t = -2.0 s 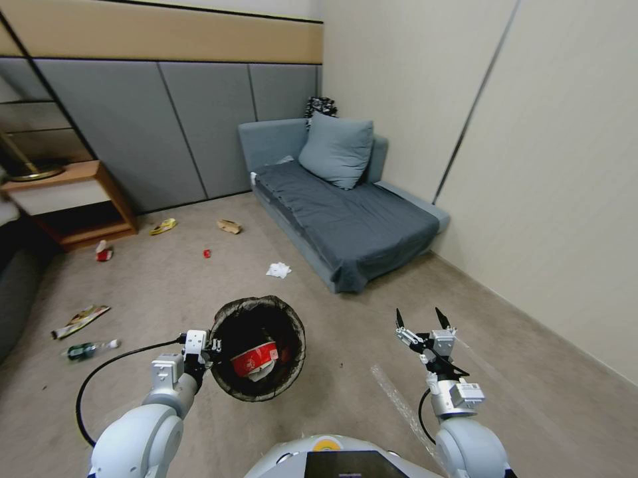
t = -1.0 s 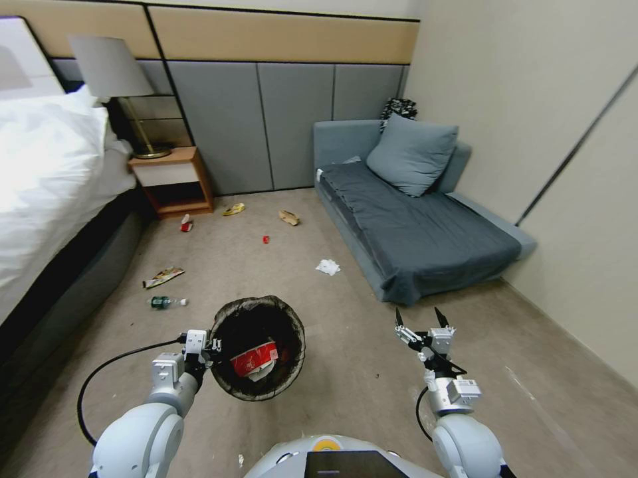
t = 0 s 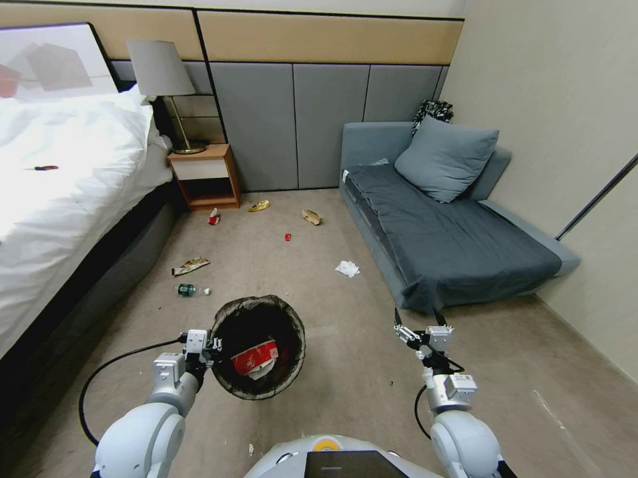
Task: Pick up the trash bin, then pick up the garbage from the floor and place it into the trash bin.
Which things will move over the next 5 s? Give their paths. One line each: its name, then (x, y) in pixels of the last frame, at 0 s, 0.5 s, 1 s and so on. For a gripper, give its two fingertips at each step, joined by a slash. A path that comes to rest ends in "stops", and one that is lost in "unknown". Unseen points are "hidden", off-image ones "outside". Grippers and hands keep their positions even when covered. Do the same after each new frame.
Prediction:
crumpled white tissue: (347, 269) (349, 276) (350, 285) (352, 293) (354, 303) (355, 313) (358, 327) (360, 336) (361, 345) stops
small red wrapper: (288, 237) (287, 242) (286, 248) (285, 254) (284, 261) (283, 268) (282, 276) (281, 282) (281, 288) stops
robot's right gripper: (432, 310)/(395, 310) (429, 309)/(392, 309) (427, 309)/(390, 310) (427, 310)/(390, 310) (426, 309)/(390, 309) (427, 309)/(390, 309) (426, 309)/(390, 309) (425, 309)/(388, 309) (422, 308)/(386, 309) (405, 314)/(374, 319) (394, 321)/(367, 326)

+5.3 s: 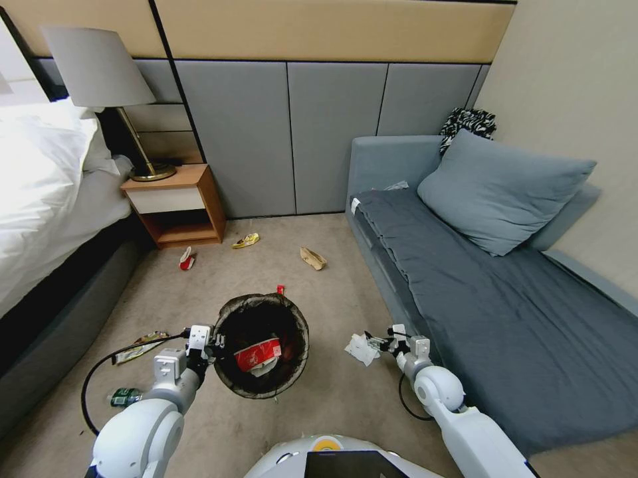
crumpled white tissue: (362, 350) (362, 350) (362, 350) (362, 350) (362, 350) (362, 350) (361, 349) (361, 347) (362, 346) (363, 341) (358, 319)
robot's right gripper: (390, 331)/(365, 333) (387, 342)/(364, 342) (378, 343)/(356, 344) (376, 346)/(354, 347) (378, 348)/(356, 349) (378, 349)/(356, 351) (377, 349)/(356, 351) (371, 349)/(360, 350) (367, 351)/(364, 351) (366, 347)/(365, 347) (368, 321)/(368, 321)

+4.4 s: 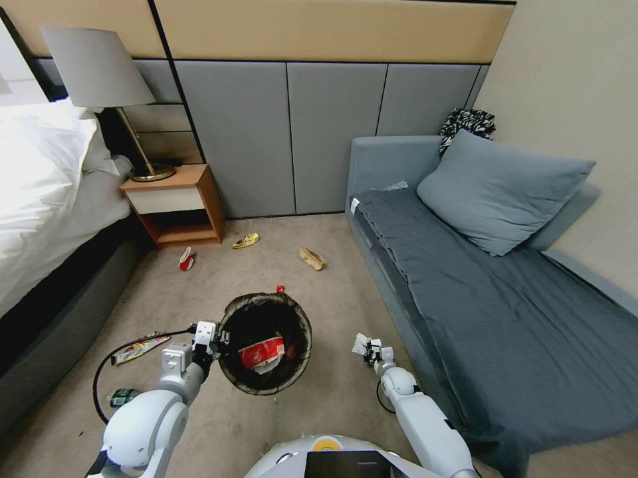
crumpled white tissue: (364, 346) (359, 323) (354, 301) (342, 285) (305, 294) (279, 317) (271, 336) (273, 362) (266, 373) stops
robot's right gripper: (366, 350)/(365, 350) (368, 327)/(368, 327) (366, 297)/(366, 297) (346, 279)/(346, 279) (303, 290)/(303, 290) (279, 322)/(279, 322) (279, 332)/(276, 335) (290, 324)/(274, 345) (302, 315)/(277, 344) (313, 293)/(286, 319) (380, 272)/(348, 285)

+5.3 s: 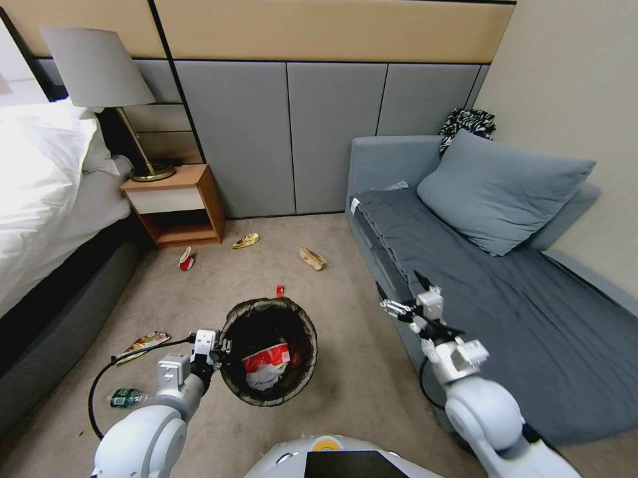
small red wrapper: (280, 291) (280, 291) (279, 291) (279, 291) (289, 290) (312, 288) (336, 289) (346, 289) (346, 289) (346, 292) (348, 298)
robot's right gripper: (417, 275)/(379, 285) (448, 297)/(404, 298) (447, 306)/(403, 307) (442, 306)/(400, 308) (439, 307)/(398, 309) (439, 308)/(398, 309) (439, 308)/(398, 309) (444, 311)/(403, 310) stops

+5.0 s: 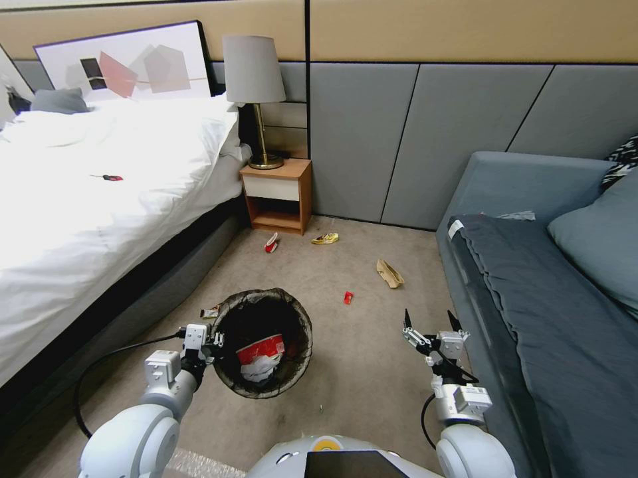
small red wrapper: (348, 298) (349, 306) (350, 313) (352, 322) (354, 335) (355, 348) (357, 357) (359, 363) stops
robot's right gripper: (446, 313)/(405, 311) (445, 313)/(404, 311) (443, 313)/(403, 311) (442, 313)/(402, 312) (440, 313)/(400, 312) (440, 313)/(400, 312) (439, 313)/(399, 312) (405, 314)/(375, 322) (387, 331)/(365, 344) (376, 343)/(359, 359) (371, 344)/(353, 359)

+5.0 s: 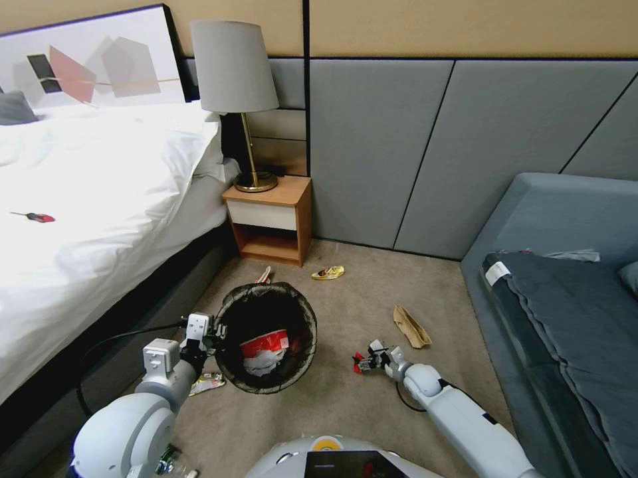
small red wrapper: (359, 363) (359, 363) (358, 363) (358, 362) (356, 362) (354, 361) (355, 354) (361, 325) (357, 296) (327, 279) (283, 288)
robot's right gripper: (371, 344)/(353, 359) (364, 350)/(346, 365) (363, 355)/(345, 370) (364, 357)/(346, 371) (360, 358)/(347, 369) (354, 362)/(351, 365) (353, 363)/(353, 363) (359, 336)/(359, 336) (357, 294)/(357, 294) (323, 282)/(323, 282) (281, 295)/(281, 295)

